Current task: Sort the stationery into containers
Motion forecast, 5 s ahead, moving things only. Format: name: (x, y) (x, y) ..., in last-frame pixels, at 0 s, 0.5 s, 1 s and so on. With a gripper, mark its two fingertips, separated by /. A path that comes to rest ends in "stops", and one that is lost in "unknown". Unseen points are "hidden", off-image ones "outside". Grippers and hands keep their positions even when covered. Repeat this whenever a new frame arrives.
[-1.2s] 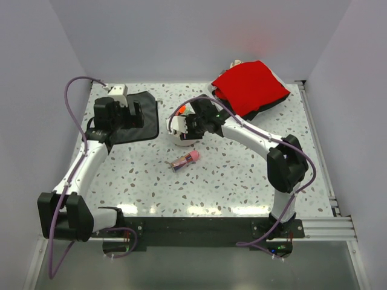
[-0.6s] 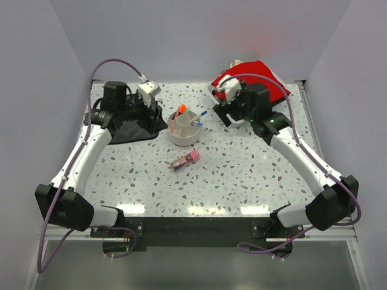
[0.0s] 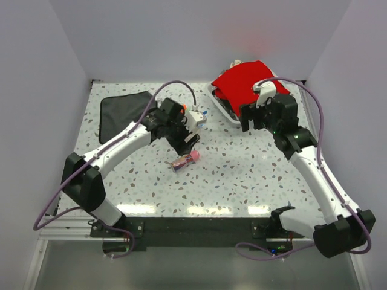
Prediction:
clear pen tube with pink cap: (184, 161) (184, 161) (184, 161) (184, 161) (184, 161) (188, 137) (191, 112) (189, 113) (188, 112) (186, 114) (185, 119)
robot's left gripper: (181, 138)/(190, 152) (189, 148)/(196, 161) (190, 149)/(197, 163) (188, 152)/(194, 165) (189, 157)/(192, 165) (205, 139)/(208, 147) (192, 102)/(198, 110) (191, 95)/(198, 103) (189, 101)/(196, 108) (186, 103)/(193, 109) (177, 90)/(193, 103)
robot's right gripper: (240, 117)/(261, 109) (244, 121)/(266, 114) (248, 120)/(270, 113) (250, 122)/(272, 115) (251, 121)/(273, 115) (255, 112)/(277, 105) (260, 108)/(283, 98) (260, 109)/(282, 99) (260, 110)/(282, 100) stops

